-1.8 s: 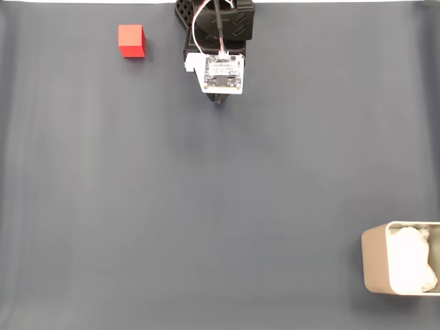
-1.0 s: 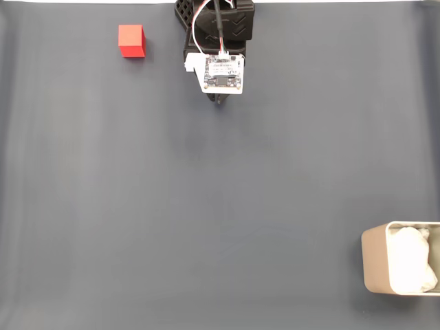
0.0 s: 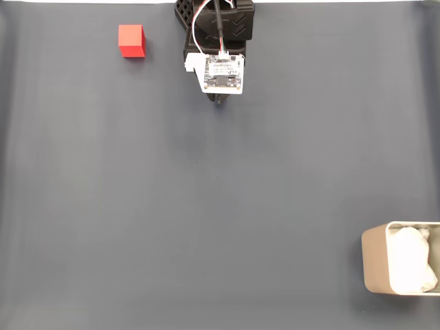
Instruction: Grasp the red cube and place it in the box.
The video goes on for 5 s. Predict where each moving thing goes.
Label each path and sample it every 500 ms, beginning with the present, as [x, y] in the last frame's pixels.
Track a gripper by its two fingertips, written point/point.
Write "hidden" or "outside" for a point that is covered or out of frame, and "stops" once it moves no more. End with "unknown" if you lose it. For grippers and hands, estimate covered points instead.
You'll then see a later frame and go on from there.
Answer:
black robot gripper: [215, 101]/[219, 103] [215, 101]/[219, 103] [215, 101]/[219, 103] [214, 105]/[220, 107] [216, 116]/[225, 116] [217, 118]/[227, 119] [186, 110]/[195, 112] [147, 99]/[155, 104] [91, 62]/[97, 69] [67, 21]/[69, 30] [56, 0]/[55, 4]

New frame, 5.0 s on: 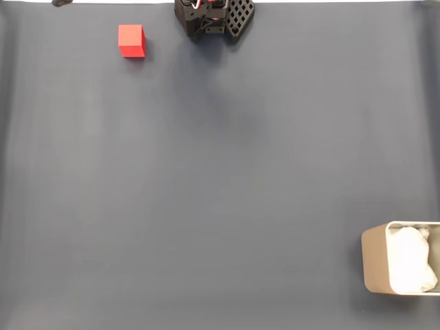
black robot gripper: [56, 0]/[55, 4] outside outside outside outside [120, 0]/[118, 38] [125, 1]/[124, 49] [126, 7]/[124, 58] [130, 15]/[127, 64] [134, 20]/[134, 67] [139, 25]/[140, 70]

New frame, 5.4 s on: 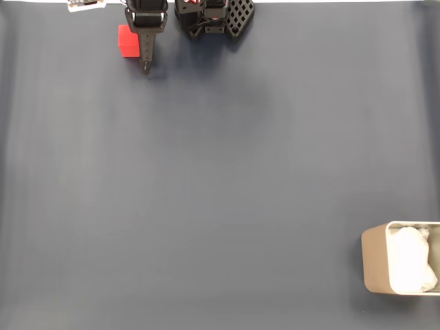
red cube: [132, 41] [131, 40] [130, 39] [127, 37] [113, 36] [82, 45] [107, 106] [163, 156] [240, 198] [313, 224] [376, 239]
black robot gripper: [143, 30]/[146, 73] [141, 30]/[143, 66] [140, 30]/[140, 60] [136, 29]/[135, 55] [123, 27]/[124, 54] [84, 33]/[92, 66] [98, 97]/[126, 121] [147, 151]/[184, 162] [219, 199]/[259, 195] [290, 229]/[329, 212] [354, 248]/[390, 221]

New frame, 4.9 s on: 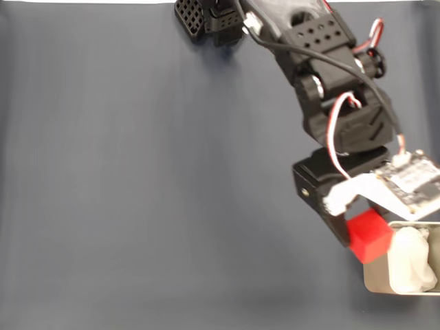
red cube: [369, 236] [406, 250] [413, 253] [421, 255] [420, 257] [406, 258] [408, 262] stops
black robot gripper: [346, 245]/[382, 218] [383, 261]/[419, 232] [392, 263]/[426, 235] [401, 265]/[433, 238] [407, 265]/[438, 235] [410, 261]/[439, 221] [414, 263]/[439, 222] [415, 263]/[439, 223] [415, 264]/[439, 229] [322, 267]/[338, 253] [243, 220]/[252, 220]

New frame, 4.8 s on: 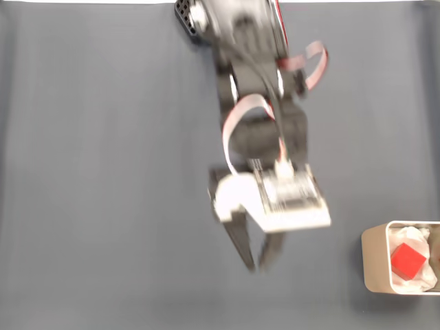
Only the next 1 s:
black robot gripper: [252, 270]/[262, 270] [229, 145]/[238, 145] [219, 108]/[224, 110]

